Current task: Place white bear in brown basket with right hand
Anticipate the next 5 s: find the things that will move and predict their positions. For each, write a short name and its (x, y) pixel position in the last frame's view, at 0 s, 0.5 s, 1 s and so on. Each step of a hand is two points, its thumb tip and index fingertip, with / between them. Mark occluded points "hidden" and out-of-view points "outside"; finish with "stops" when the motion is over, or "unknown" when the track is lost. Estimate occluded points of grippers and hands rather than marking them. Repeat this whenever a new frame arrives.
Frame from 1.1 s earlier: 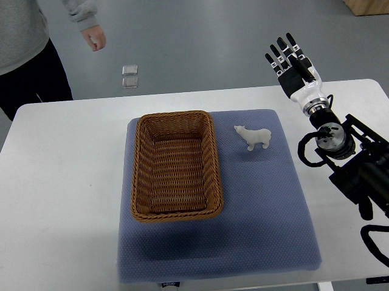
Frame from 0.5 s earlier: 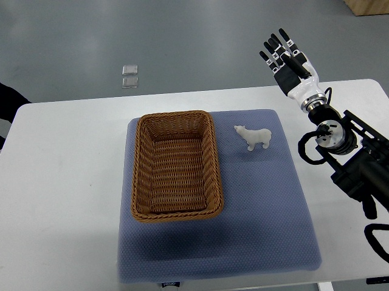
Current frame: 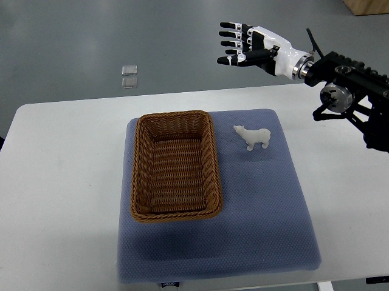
white toy bear: (253, 138) (253, 138) (253, 138) (253, 138) (253, 138) (255, 128) (253, 88) (224, 59) (187, 99) (175, 123) (173, 137)
right robot hand: (219, 61)/(221, 25) (228, 105)/(210, 70) (239, 127)/(219, 94) (252, 143)/(235, 111) (253, 147)/(239, 125) (251, 137)/(246, 116) (249, 98)/(243, 75) (222, 70)/(213, 42) (184, 109)/(176, 85) (172, 133)/(165, 110) (169, 147)/(162, 124)

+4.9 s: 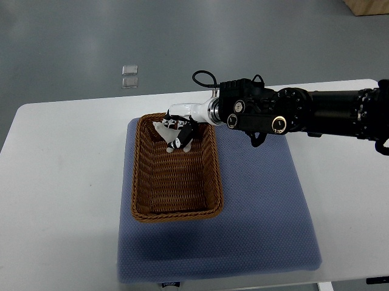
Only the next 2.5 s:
white toy bear: (173, 136) (172, 142) (170, 149) (169, 154) stops
right robot hand: (170, 146)/(163, 124) (168, 149)/(157, 123) (167, 152)/(151, 122) (171, 141)/(156, 110) (203, 77)/(207, 48) (222, 38)/(237, 10)

